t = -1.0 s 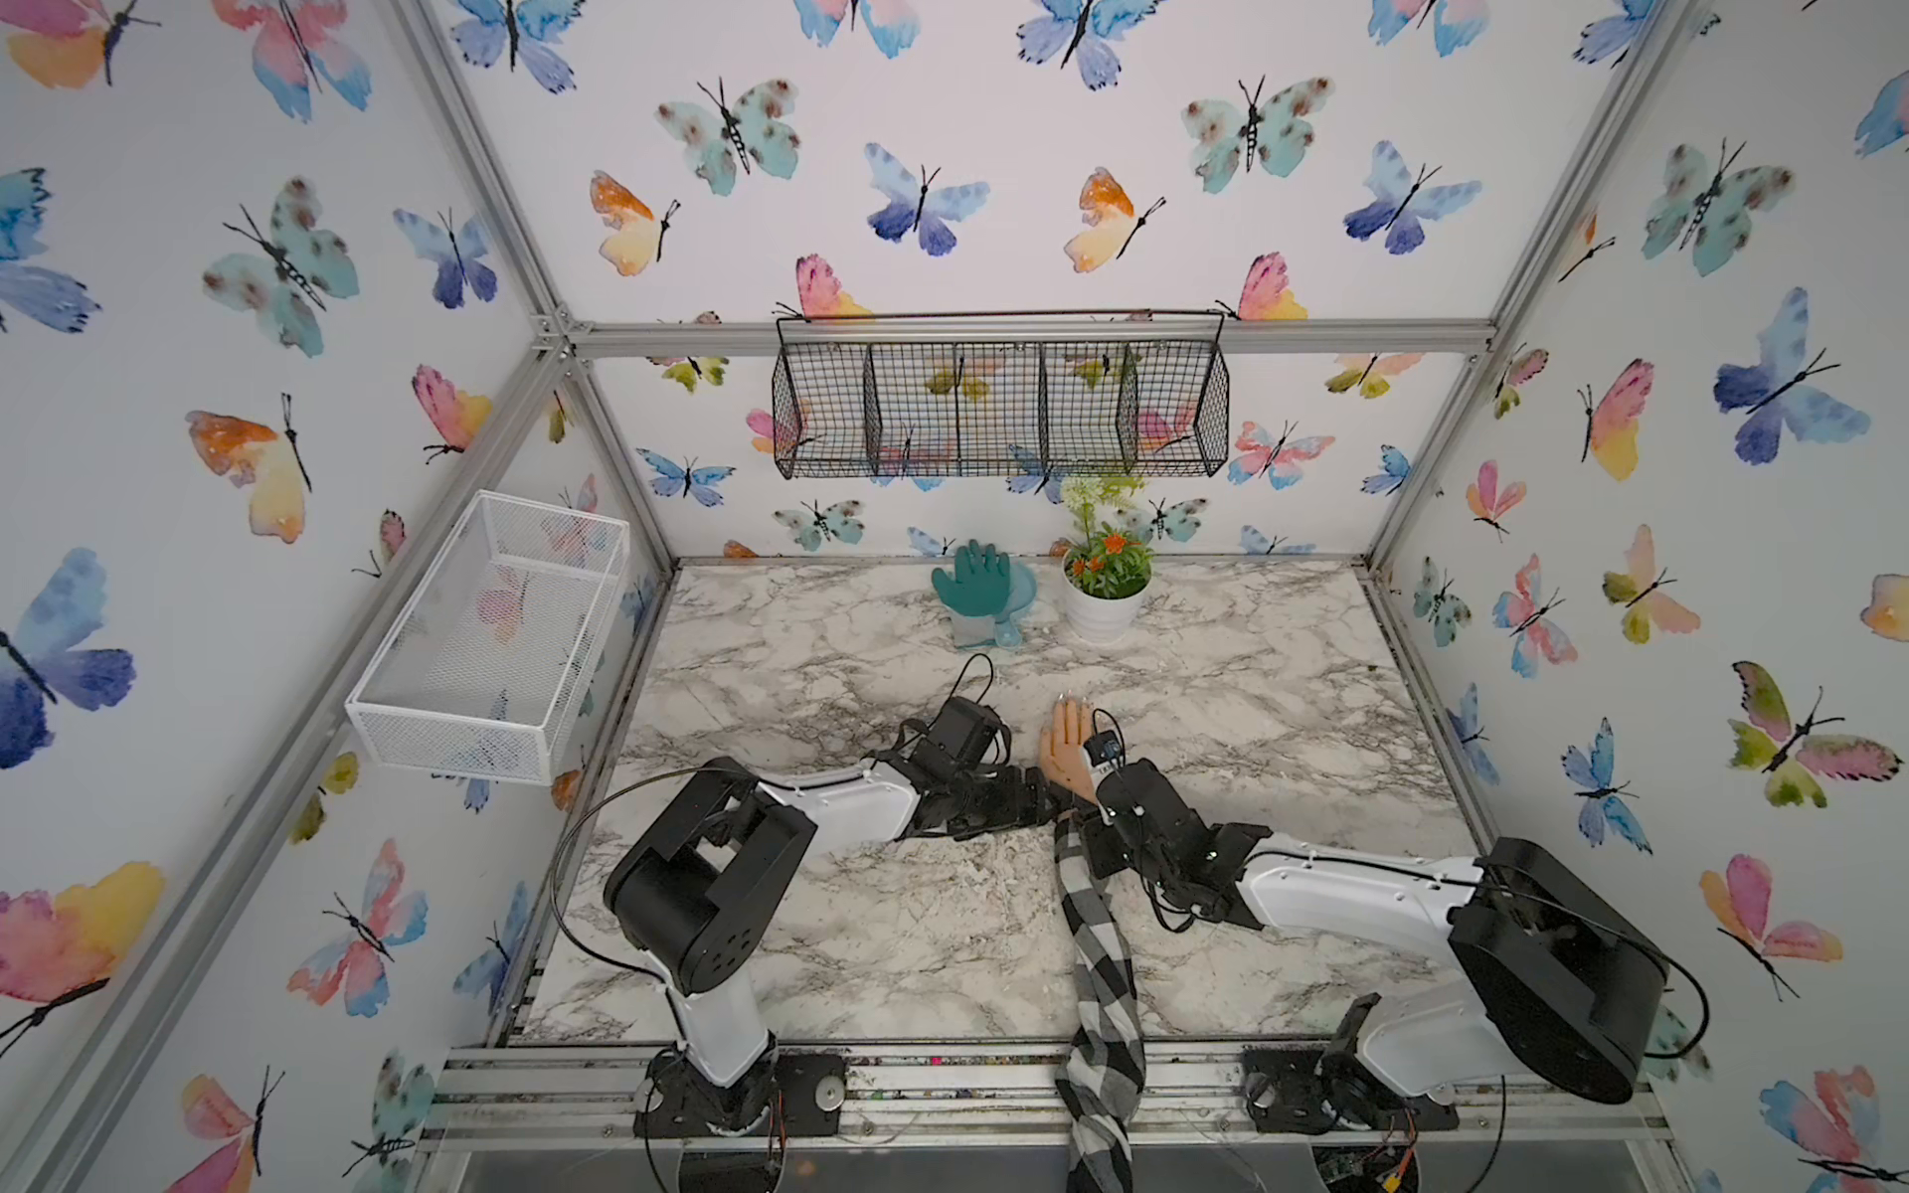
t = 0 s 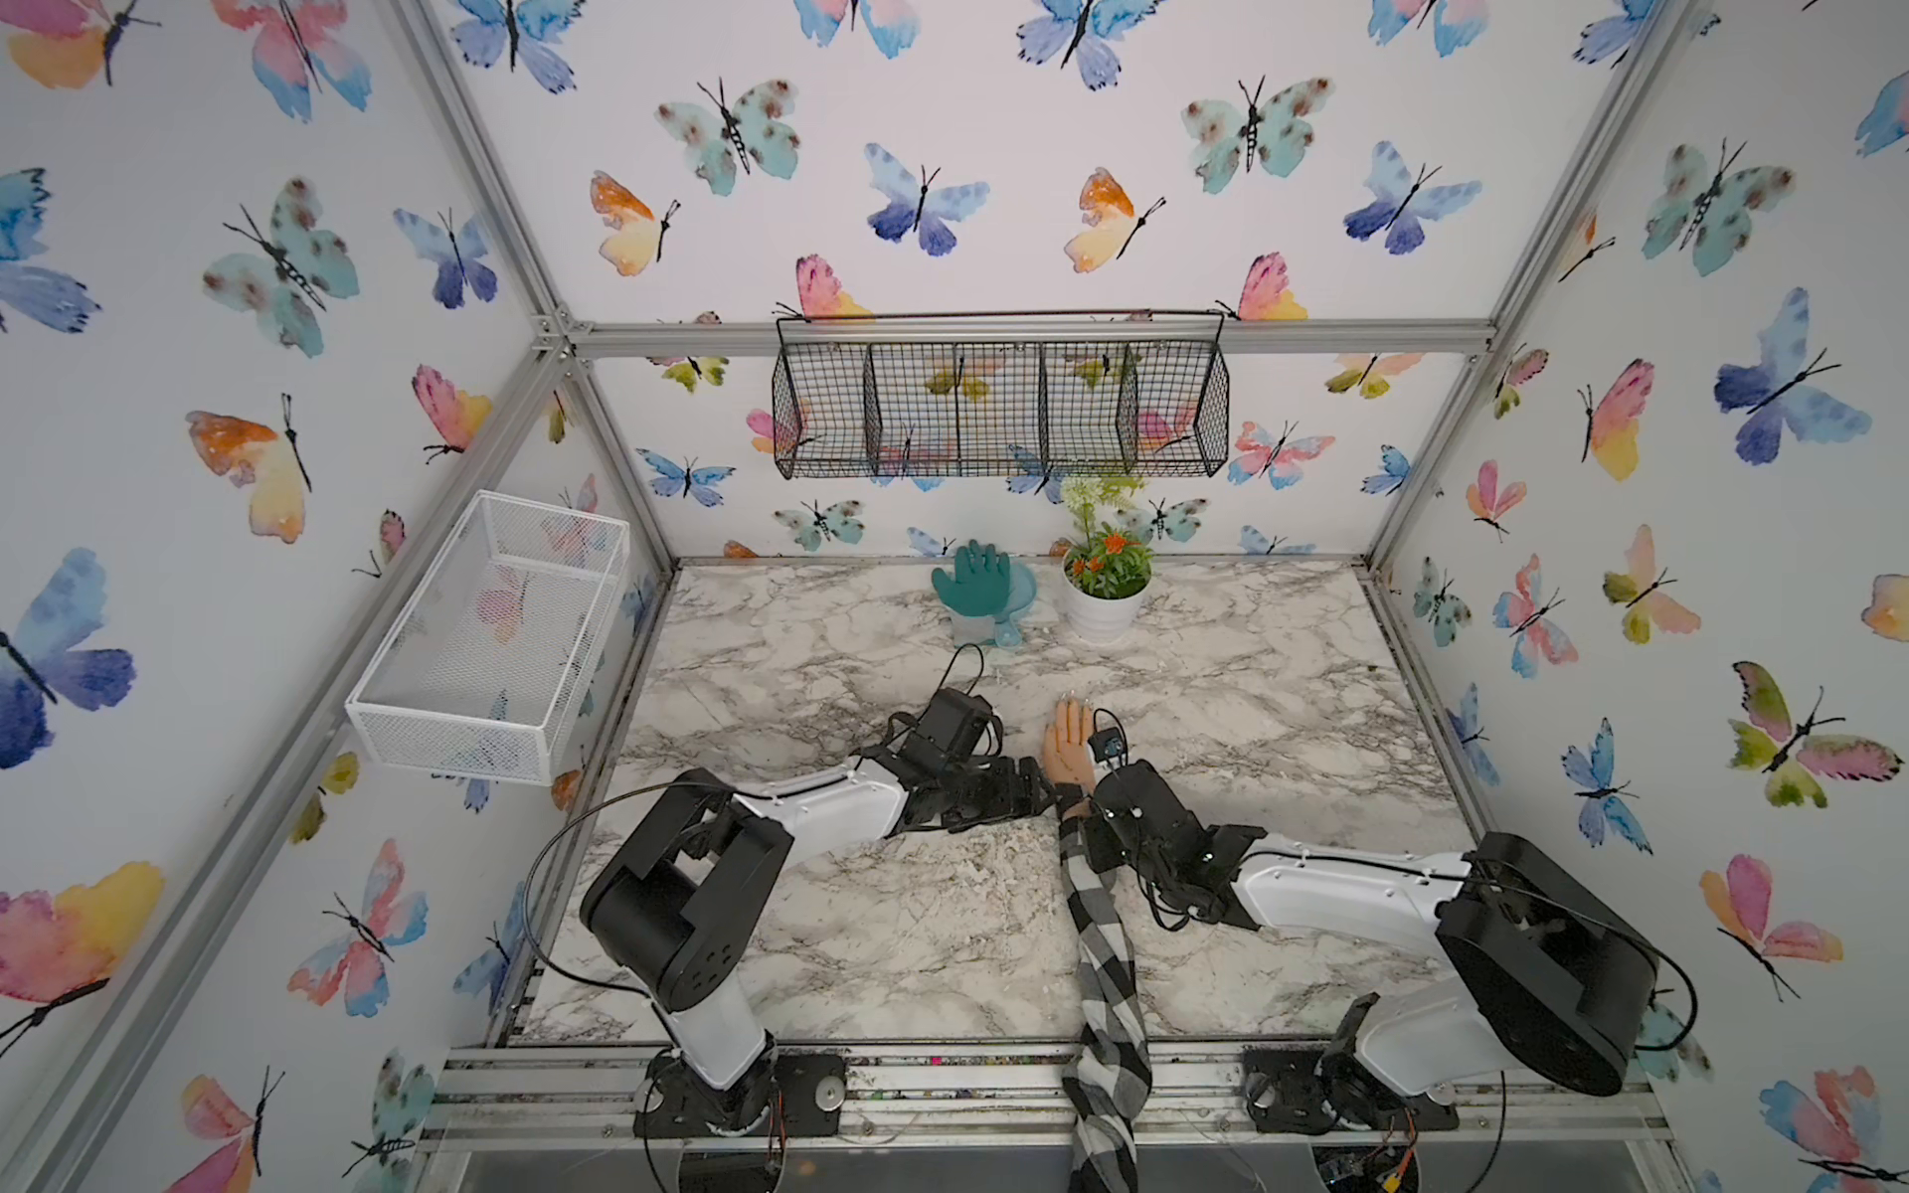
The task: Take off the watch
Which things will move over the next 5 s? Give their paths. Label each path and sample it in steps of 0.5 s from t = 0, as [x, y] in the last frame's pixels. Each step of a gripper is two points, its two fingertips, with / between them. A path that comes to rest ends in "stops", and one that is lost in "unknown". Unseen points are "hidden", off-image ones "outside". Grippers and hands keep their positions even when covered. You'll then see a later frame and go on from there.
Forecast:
black wristwatch: [1077, 811] [1077, 800] [1079, 802] [1084, 798] [1094, 796] [1092, 796] [1092, 796] [1096, 796] [1101, 798] [1111, 801] [1136, 778]
robot's left gripper: [998, 808]/[1053, 795] [1030, 766]/[1083, 751] [1035, 801]/[1089, 788] [1015, 816]/[1069, 803] [1005, 816]/[1060, 803] [1028, 788]/[1082, 777] [1039, 789]/[1093, 779] [1026, 800]/[1082, 791] stops
robot's right gripper: [1091, 801]/[1091, 800] [1091, 805]/[1091, 805] [1090, 803]/[1091, 803] [1101, 800]/[1101, 800] [1108, 800]/[1109, 800] [1101, 805]/[1101, 805] [1101, 805]/[1101, 805] [1104, 803]/[1105, 803] [1120, 793]/[1120, 793] [1118, 787]/[1118, 787] [1137, 764]/[1137, 764]

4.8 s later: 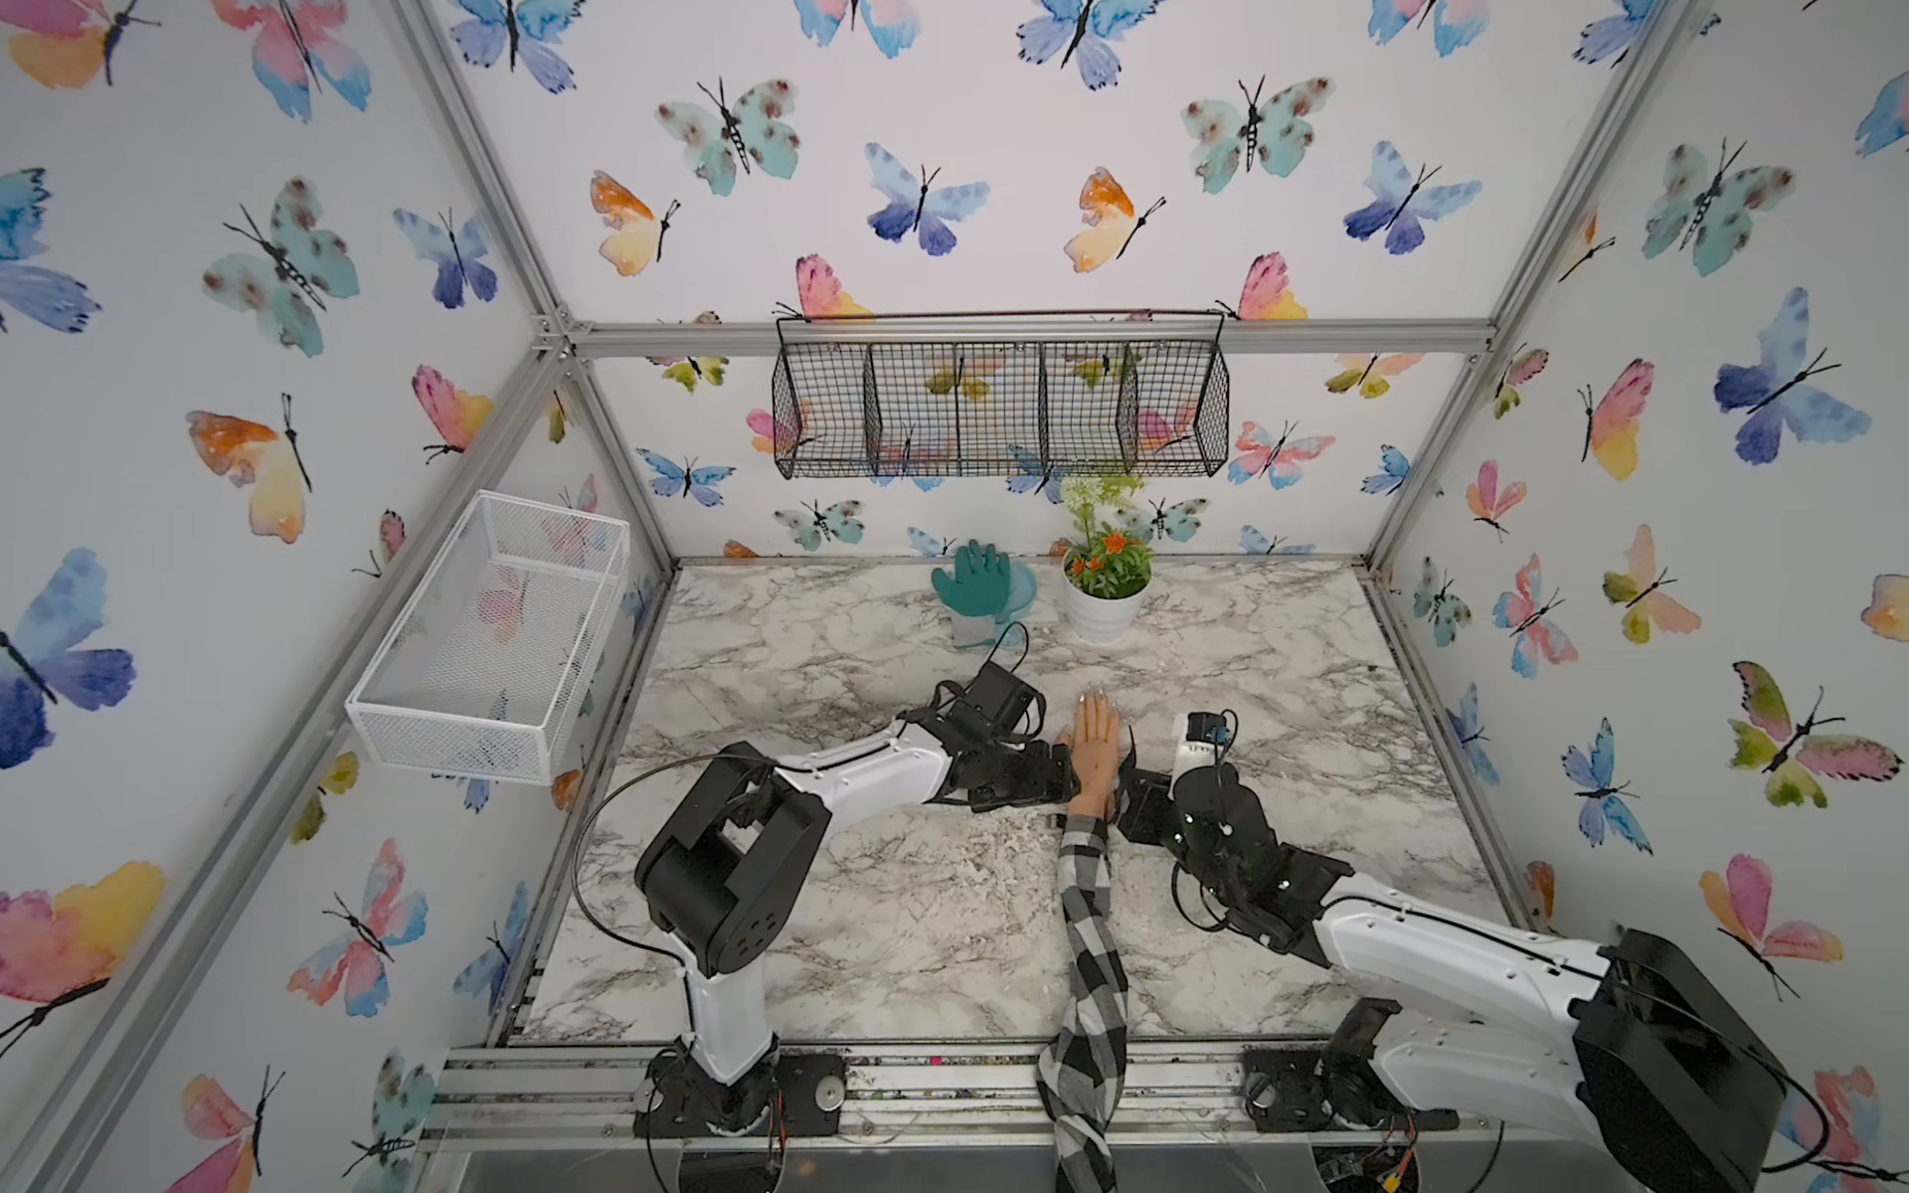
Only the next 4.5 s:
black wristwatch: [1125, 787] [1153, 765] [1206, 778] [1219, 796] [1218, 807] stops
robot's left gripper: [1021, 796]/[1079, 788] [1020, 796]/[1079, 789] [1017, 789]/[1076, 781] [1003, 769]/[1061, 758] [998, 763]/[1057, 752] [996, 761]/[1055, 750] [905, 692]/[965, 671] [722, 664]/[807, 649] [700, 788]/[779, 767] [730, 737]/[807, 731]
robot's right gripper: [1127, 771]/[1128, 771] [1164, 732]/[1164, 732] [1232, 730]/[1233, 730] [1248, 762]/[1248, 762] [1261, 785]/[1262, 785] [1256, 778]/[1292, 800] [1257, 681]/[1320, 721] [1267, 623]/[1347, 645] [1267, 738]/[1343, 751] [1250, 713]/[1324, 720]

